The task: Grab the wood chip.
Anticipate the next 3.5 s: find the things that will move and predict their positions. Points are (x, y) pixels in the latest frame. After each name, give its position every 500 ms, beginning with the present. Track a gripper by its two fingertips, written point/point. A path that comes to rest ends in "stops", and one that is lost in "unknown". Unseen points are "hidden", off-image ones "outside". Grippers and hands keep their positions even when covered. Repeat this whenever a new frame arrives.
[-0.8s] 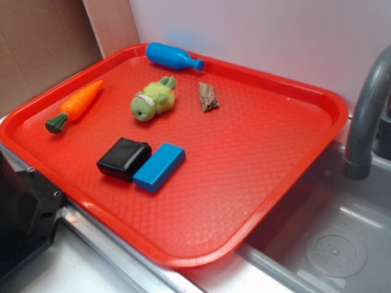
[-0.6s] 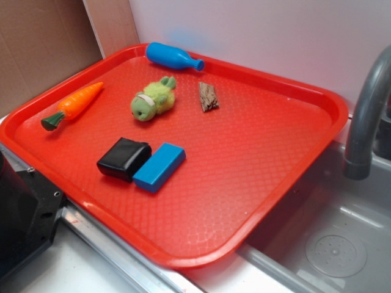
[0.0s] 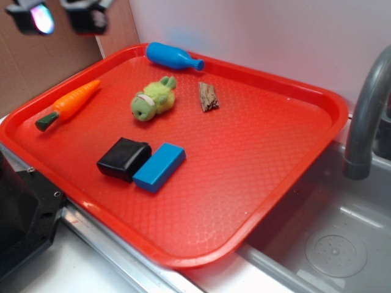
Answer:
brown wood chip: (208, 97) (208, 97) (208, 97) (208, 97) (208, 97) (206, 95) (208, 88) (210, 80)
green plush toy: (153, 100) (153, 100) (153, 100) (162, 97) (153, 101) (144, 100) (146, 101) (149, 102)
orange toy carrot: (70, 104) (55, 102) (51, 100) stops
robot's right gripper: (57, 37)/(99, 36) (122, 57)/(165, 51) (147, 86)/(190, 81) (196, 89)/(239, 89) (199, 88)/(242, 89) (189, 102)/(230, 102) (220, 105)/(249, 107) (226, 89)/(245, 91)

